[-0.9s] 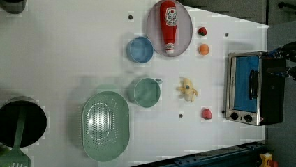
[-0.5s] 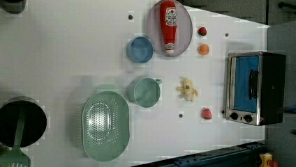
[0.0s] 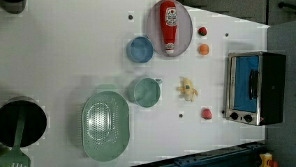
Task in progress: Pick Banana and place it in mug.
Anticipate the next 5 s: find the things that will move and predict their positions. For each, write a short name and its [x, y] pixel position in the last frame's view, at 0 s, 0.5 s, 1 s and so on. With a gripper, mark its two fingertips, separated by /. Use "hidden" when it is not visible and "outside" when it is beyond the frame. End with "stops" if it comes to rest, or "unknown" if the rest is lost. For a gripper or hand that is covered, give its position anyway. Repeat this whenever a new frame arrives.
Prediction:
yellow peeled toy banana: [188, 89] [188, 89] [188, 89] [188, 89] [188, 89] [199, 89] [248, 89] [233, 96] [174, 112] [157, 103] [152, 101]
black robot gripper: outside [210, 99]/[212, 96] [193, 91]/[197, 90] [186, 87]/[190, 88] [187, 88]/[189, 89] [196, 90]/[198, 91] [243, 90]/[245, 91] [228, 96]/[230, 98] [170, 113]/[172, 114] [153, 103]/[155, 105] [152, 98]/[164, 106]

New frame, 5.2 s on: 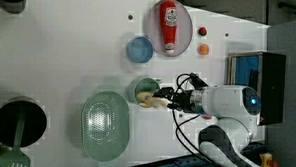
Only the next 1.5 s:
yellow peeled toy banana: [150, 100] [146, 93] stops
black robot gripper: [152, 95]/[167, 106] [186, 81]/[202, 96] [234, 76]/[248, 95] [282, 74]/[291, 97]

